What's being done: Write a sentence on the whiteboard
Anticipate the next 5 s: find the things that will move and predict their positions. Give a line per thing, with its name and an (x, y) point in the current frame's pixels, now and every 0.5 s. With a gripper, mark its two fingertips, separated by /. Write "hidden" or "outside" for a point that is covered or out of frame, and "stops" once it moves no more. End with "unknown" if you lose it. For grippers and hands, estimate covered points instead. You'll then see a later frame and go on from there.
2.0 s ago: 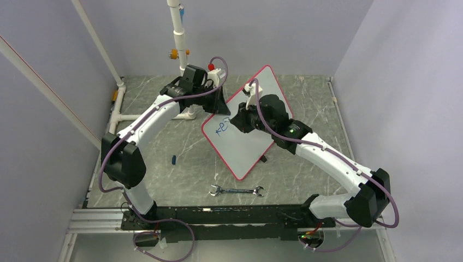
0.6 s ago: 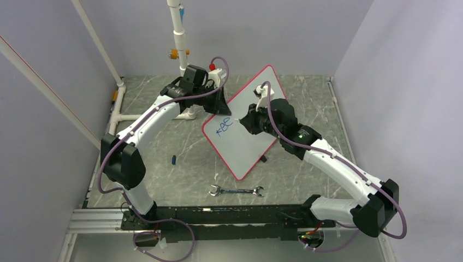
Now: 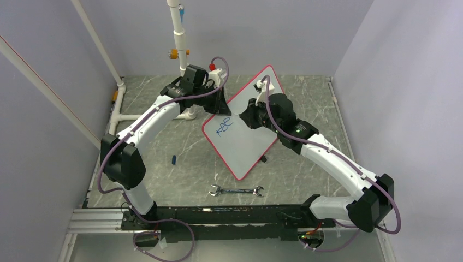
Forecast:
white marker pen: (244, 117) (242, 116) (245, 122) (247, 123) (246, 117) (243, 115) (243, 114) (245, 114) (248, 114) (251, 115) (254, 117)
robot's right gripper: (241, 115)/(243, 114) (240, 114)/(242, 114) (242, 120)/(244, 119) (246, 125)/(247, 125) (244, 116)/(245, 115) (241, 114)/(242, 113) (241, 112)/(243, 111) (243, 111)/(245, 111) (243, 113)/(245, 113) (241, 116)/(243, 115) (249, 114)/(250, 113)

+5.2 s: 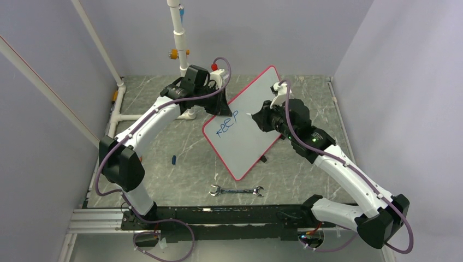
white marker pen: (256, 117) (264, 115) (262, 112) (257, 110) (258, 106) (260, 101) (258, 99) (257, 99) (259, 107) (261, 111) (261, 106)
robot's right gripper: (254, 115)/(256, 115) (263, 114)/(265, 113) (257, 111)/(259, 111) (255, 108)/(257, 107) (255, 104)/(257, 104) (258, 100)/(260, 99) (257, 96)/(258, 96) (254, 97)/(256, 96) (256, 108)/(258, 108) (258, 110)/(260, 110) (262, 105)/(263, 105)

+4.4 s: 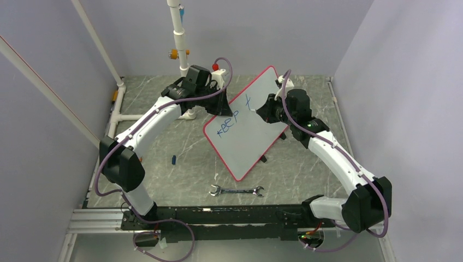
white marker pen: (260, 112) (261, 106) (262, 100) (263, 96) (263, 102) (264, 108) (263, 103) (263, 98) (263, 99) (265, 104) (270, 106)
robot's right gripper: (258, 111)/(260, 110) (261, 106)/(262, 106) (262, 99)/(264, 99) (260, 91)/(262, 91) (259, 95)/(261, 95) (261, 106)/(263, 106) (260, 103)/(262, 103) (259, 95)/(261, 95) (260, 95)/(262, 95) (262, 102)/(264, 102) (268, 105)/(269, 105)

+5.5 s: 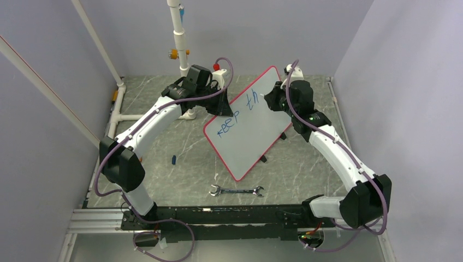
white marker pen: (268, 99) (266, 99) (268, 96) (268, 93) (266, 96) (267, 103) (270, 101) (272, 105) (264, 120) (250, 133) (243, 139)
robot's right gripper: (266, 96)/(268, 96) (264, 97)/(266, 97) (265, 95)/(267, 95) (265, 91)/(266, 91) (264, 95)/(265, 95) (264, 101)/(266, 101) (267, 97)/(269, 98) (272, 98)/(274, 98) (263, 119)/(265, 118) (246, 132)/(248, 131) (242, 138)/(243, 137)

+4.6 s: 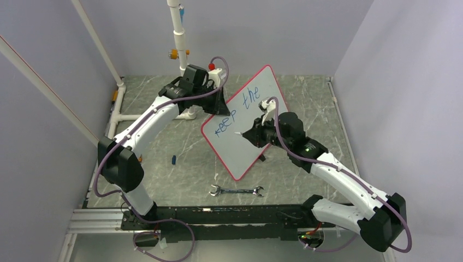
white marker pen: (247, 135) (241, 140) (236, 145) (234, 147) (236, 153) (237, 160) (235, 160) (233, 156) (233, 154) (236, 150) (240, 146)
robot's right gripper: (244, 134)/(245, 133) (239, 139)/(241, 138) (232, 144)/(233, 143) (230, 145)/(231, 144) (233, 152)/(234, 151) (235, 162)/(236, 160) (231, 159)/(232, 157) (230, 156)/(231, 154) (230, 153)/(231, 152) (233, 148)/(234, 147) (239, 141)/(240, 140)

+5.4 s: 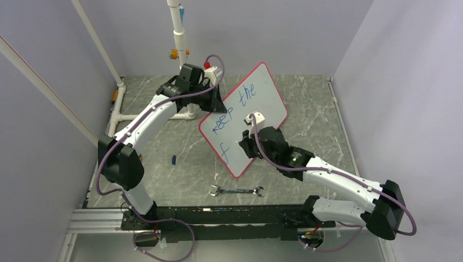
robot's right gripper: (241, 142)/(242, 141) (240, 143)/(241, 142) (239, 142)/(240, 141) (238, 143)/(239, 142) (235, 145)/(237, 144) (237, 151)/(239, 150) (236, 146)/(237, 145) (236, 141)/(238, 140) (235, 138)/(237, 137) (238, 144)/(240, 143) (241, 143)/(243, 142)

